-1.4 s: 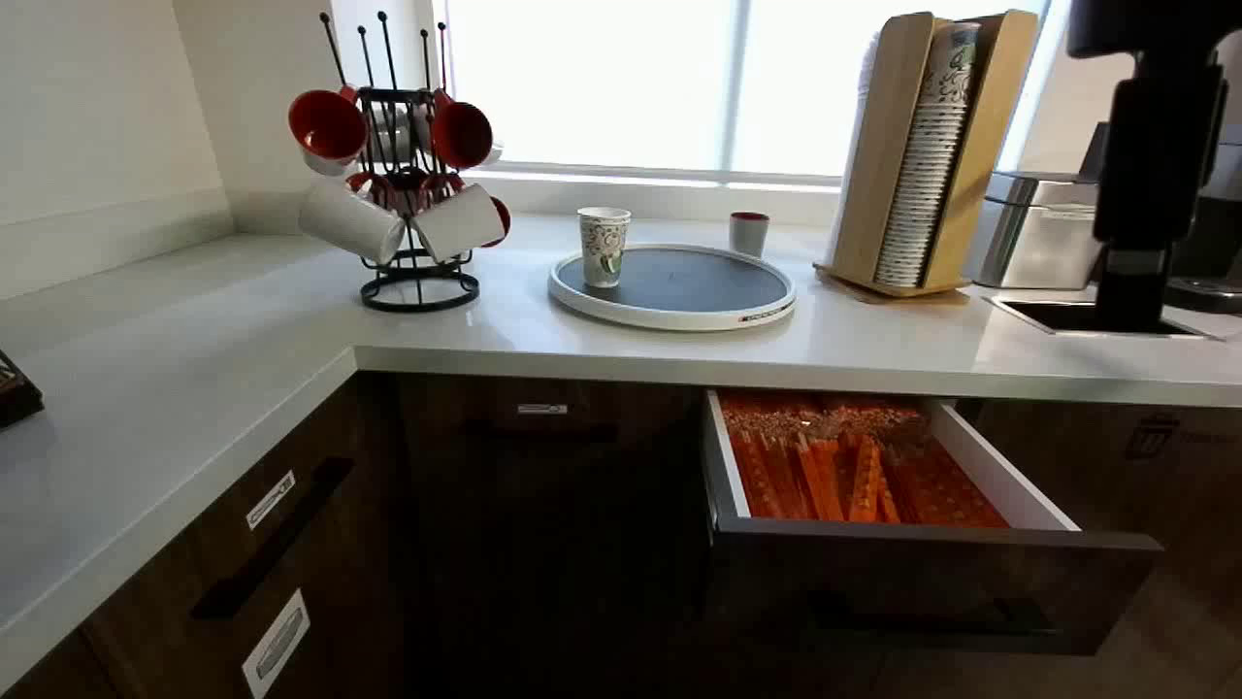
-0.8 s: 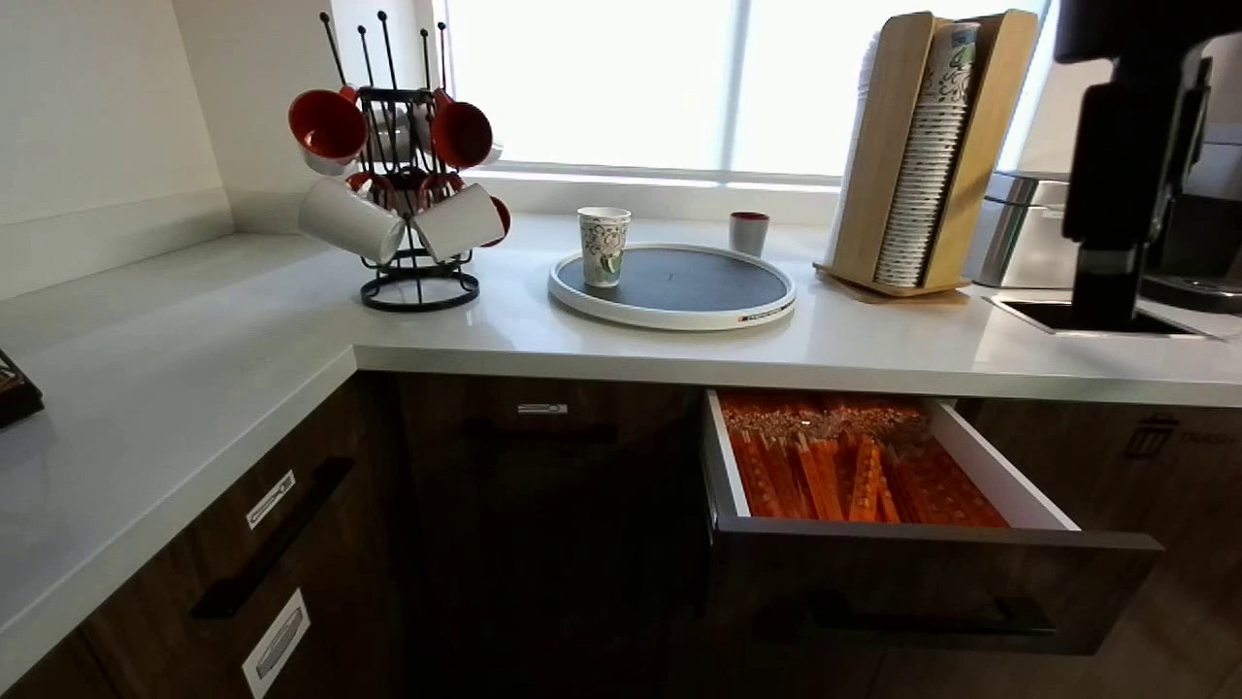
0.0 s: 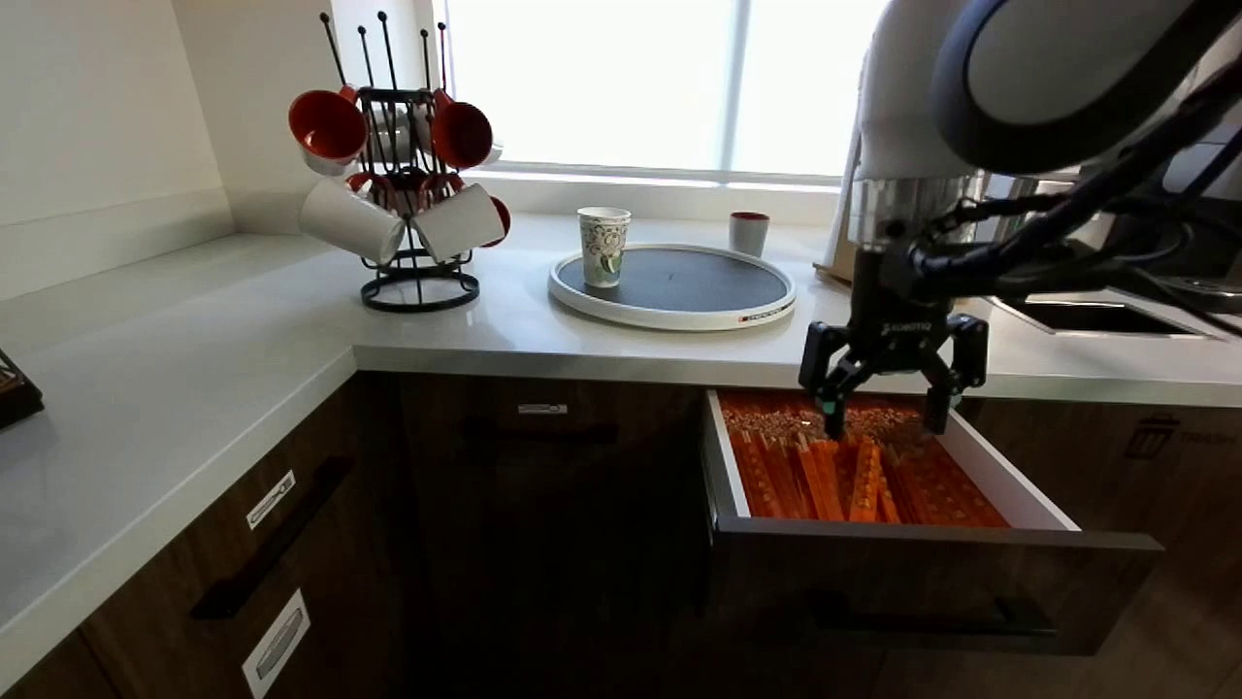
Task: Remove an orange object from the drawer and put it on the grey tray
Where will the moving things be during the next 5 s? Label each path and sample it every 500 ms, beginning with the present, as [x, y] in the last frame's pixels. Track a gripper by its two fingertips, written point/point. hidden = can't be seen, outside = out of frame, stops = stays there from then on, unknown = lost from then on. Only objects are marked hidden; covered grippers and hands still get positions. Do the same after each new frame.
orange stick packet: [866, 480] [866, 480] [866, 480] [866, 480] [864, 480] [859, 482] [854, 483] [850, 481] [848, 457] [848, 399] [848, 341]
gripper: [929, 429]/[838, 436] [920, 487]/[833, 474] [927, 489]/[840, 474] [916, 492]/[843, 473] [877, 496]/[828, 482] [865, 489]/[832, 480] [855, 487]/[841, 483] [847, 473]/[842, 471] [872, 453]/[866, 452] [895, 423]/[889, 422] [879, 327]/[873, 326]

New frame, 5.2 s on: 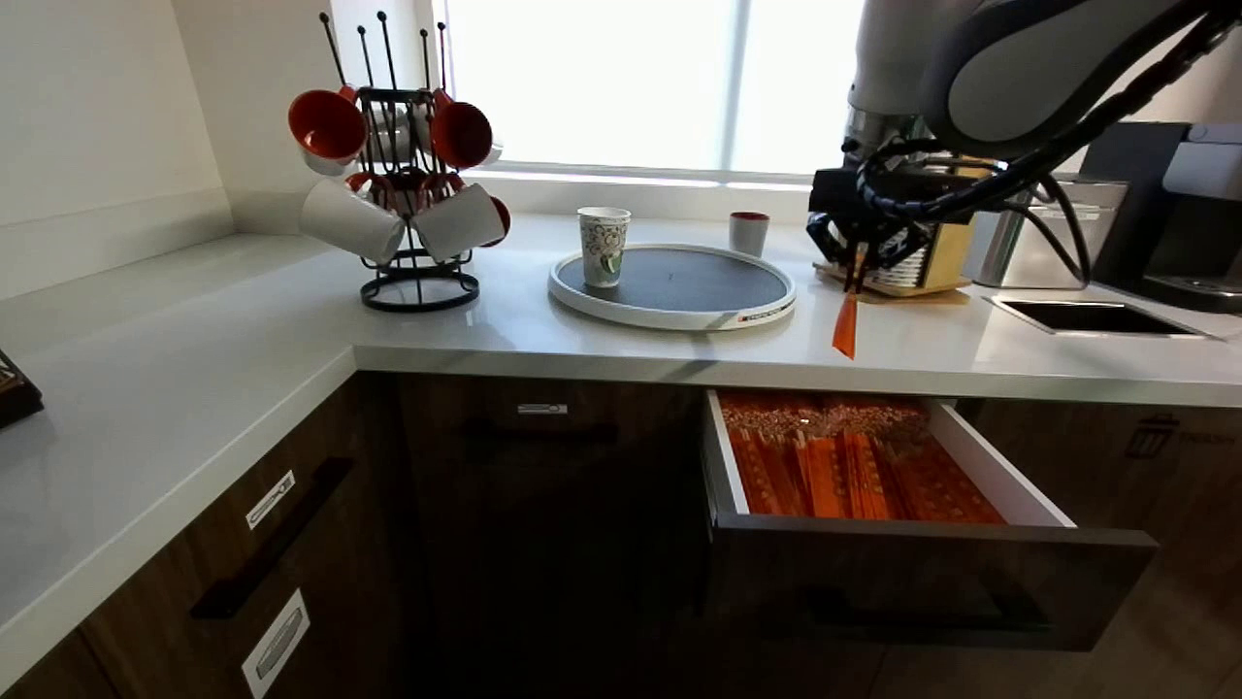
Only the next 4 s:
orange stick packet: [848, 318] [841, 302] [796, 260] [745, 259] [719, 280] [724, 295] stops
gripper: [857, 290]/[851, 289] [849, 275]/[844, 274] [820, 222]/[816, 221] [764, 230]/[760, 227] [739, 266]/[737, 264] [752, 264]/[728, 249] [769, 234]/[716, 217] [794, 234]/[728, 225] [916, 281]/[836, 288]

